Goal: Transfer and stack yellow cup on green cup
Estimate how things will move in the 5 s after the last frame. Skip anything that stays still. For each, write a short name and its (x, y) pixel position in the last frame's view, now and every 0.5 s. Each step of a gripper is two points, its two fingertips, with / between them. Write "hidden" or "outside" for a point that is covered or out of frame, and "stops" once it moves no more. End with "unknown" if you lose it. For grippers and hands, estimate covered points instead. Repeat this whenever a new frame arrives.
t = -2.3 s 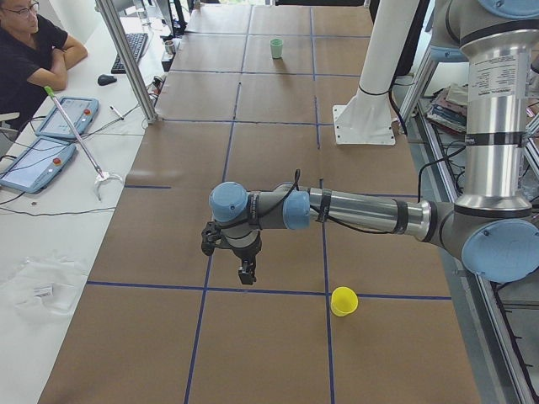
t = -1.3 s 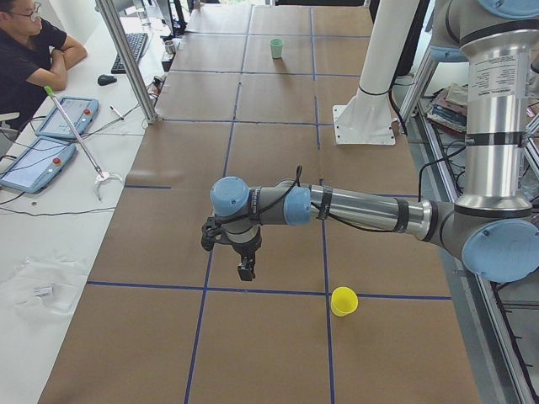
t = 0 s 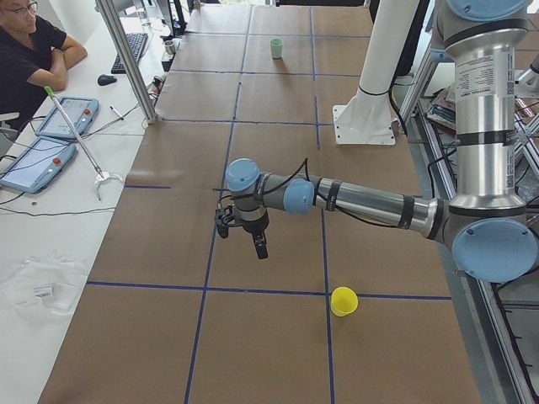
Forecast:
robot's left gripper: (264, 257)/(260, 233) (273, 253)/(261, 238) (278, 264)/(258, 255) (293, 271)/(267, 268) (309, 276)/(281, 279) (325, 279)/(298, 287) (336, 283)/(311, 294) (343, 289)/(318, 301) (350, 292)/(326, 305) (352, 297)/(330, 308) (353, 302)/(336, 311)

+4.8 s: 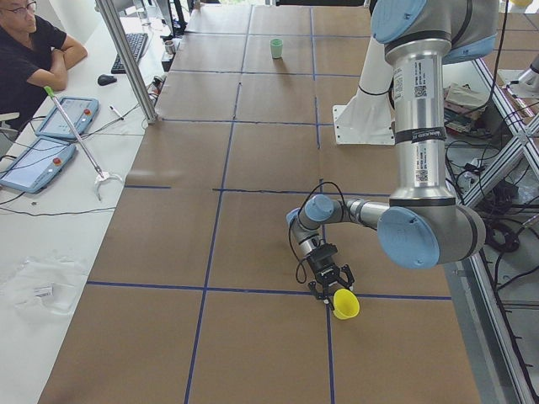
yellow cup: (345, 305) (329, 298) (305, 280) (265, 240) (225, 199) (213, 168) (218, 129) (230, 106) (247, 91) (259, 85) (264, 85)
robot's left gripper: (353, 301)/(335, 310) (350, 302)/(332, 310) (313, 288)/(293, 287) (273, 257)/(255, 251) (237, 213)/(224, 203) (218, 172)/(212, 163) (217, 129)/(220, 120) (231, 104)/(240, 96) (244, 92)/(255, 87) (255, 90)/(267, 85) (260, 90)/(272, 84)
robot's right gripper: (276, 8)/(275, 2) (276, 7)/(275, 2) (276, 7)/(275, 2) (276, 7)/(275, 2) (276, 8)/(275, 2) (276, 7)/(275, 2) (275, 8)/(274, 2) (275, 8)/(274, 2) (273, 9)/(271, 3) (263, 16)/(258, 12) (256, 33)/(252, 31)

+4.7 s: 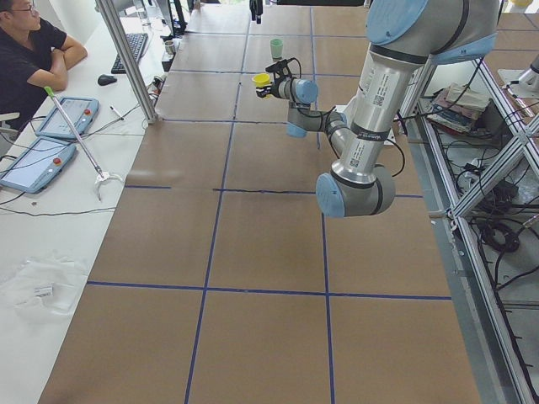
yellow cup: (262, 84) (266, 85) (269, 86) (272, 86) (274, 87) (276, 87) (277, 86) (277, 86) stops
robot's left gripper: (257, 90)/(269, 85) (262, 90)/(274, 85) (266, 90)/(277, 85) (267, 91)/(279, 86) (269, 91)/(281, 87) (271, 91)/(283, 87) (272, 91)/(284, 86) stops
robot's right gripper: (258, 21)/(254, 18) (258, 40)/(254, 38) (267, 58)/(264, 55) (268, 68)/(267, 65) (271, 74)/(269, 71) (271, 78)/(269, 74) (271, 80)/(271, 78) stops

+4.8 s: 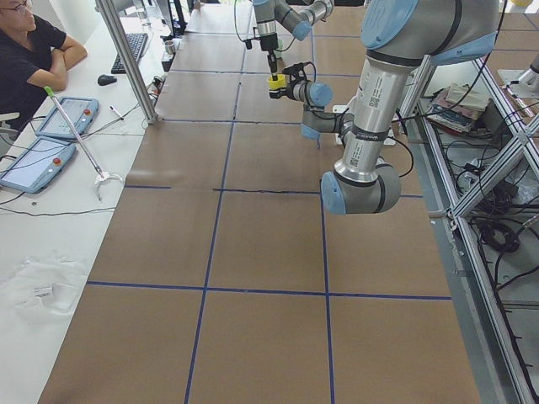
yellow cup: (277, 86) (272, 74) (268, 63) (263, 51) (264, 44) (266, 37) (267, 30) (270, 31) (274, 31) (276, 32) (276, 39)
robot's left gripper: (271, 92)/(288, 85) (271, 92)/(287, 86) (271, 92)/(288, 86) (271, 91)/(288, 85) (268, 88)/(284, 82) (255, 94)/(270, 87) (237, 112)/(249, 102) (222, 133)/(231, 118) (217, 138)/(224, 123) (215, 140)/(222, 125) (210, 145)/(217, 129)
robot's right gripper: (272, 80)/(272, 80) (268, 74)/(268, 73) (262, 55)/(262, 55) (260, 45)/(260, 45) (258, 35)/(258, 35) (258, 26)/(259, 26) (265, 25)/(265, 25) (271, 25)/(271, 25) (273, 26)/(273, 26) stops

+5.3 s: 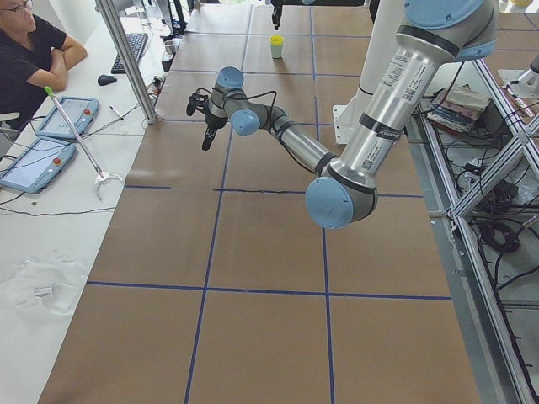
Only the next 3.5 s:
robot's left gripper: (206, 148)/(212, 132) (198, 165)/(206, 149) (188, 187)/(200, 171) (193, 237)/(206, 213) (230, 289)/(237, 260) (241, 291)/(245, 262) stops
robot's right gripper: (275, 30)/(275, 29) (272, 30)/(275, 23) (262, 19)/(265, 12) (261, 8)/(262, 2) (263, 1)/outside stops

